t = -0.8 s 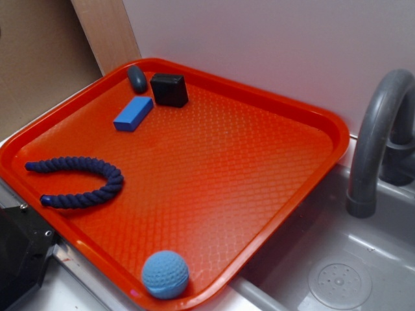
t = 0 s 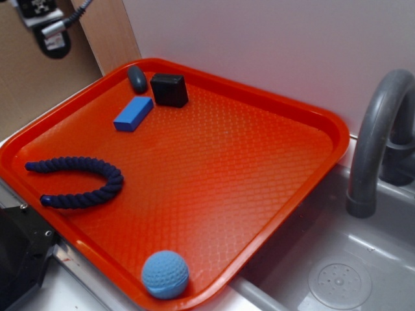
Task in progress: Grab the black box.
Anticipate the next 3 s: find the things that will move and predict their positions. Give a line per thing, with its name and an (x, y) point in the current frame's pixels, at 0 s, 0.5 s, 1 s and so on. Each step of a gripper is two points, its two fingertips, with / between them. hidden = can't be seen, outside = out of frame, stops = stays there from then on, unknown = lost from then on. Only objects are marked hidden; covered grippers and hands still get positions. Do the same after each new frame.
black box: (169, 90) (169, 90) (169, 90) (177, 93) (184, 95) (170, 87) (133, 60)
robot's right gripper: (46, 28)/(63, 45) (102, 15)/(108, 38) (137, 50)/(137, 68) (161, 71)/(160, 96) (183, 84)/(182, 110) (163, 85)/(164, 107) (71, 21)/(87, 28)

